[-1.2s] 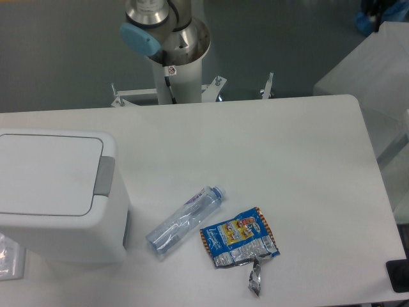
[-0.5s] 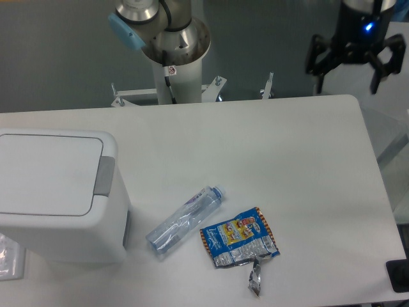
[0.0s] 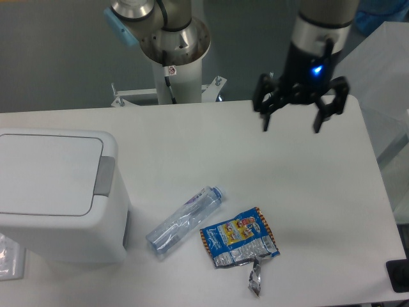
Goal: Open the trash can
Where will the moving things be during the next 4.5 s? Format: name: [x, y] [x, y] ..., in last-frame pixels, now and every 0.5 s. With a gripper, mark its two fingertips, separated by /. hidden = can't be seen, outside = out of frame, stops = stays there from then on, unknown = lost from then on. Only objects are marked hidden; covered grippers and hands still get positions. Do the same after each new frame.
white trash can lid: [46, 175] [46, 175] [46, 175] [46, 175] [46, 175] [46, 175] [46, 175] [46, 175] [17, 156] [1, 153]
gripper: [316, 130]/[268, 129] [255, 152]/[210, 154] [210, 166]/[164, 169] [181, 170]/[132, 171] [166, 179]/[116, 177] [160, 185]/[110, 184] stops

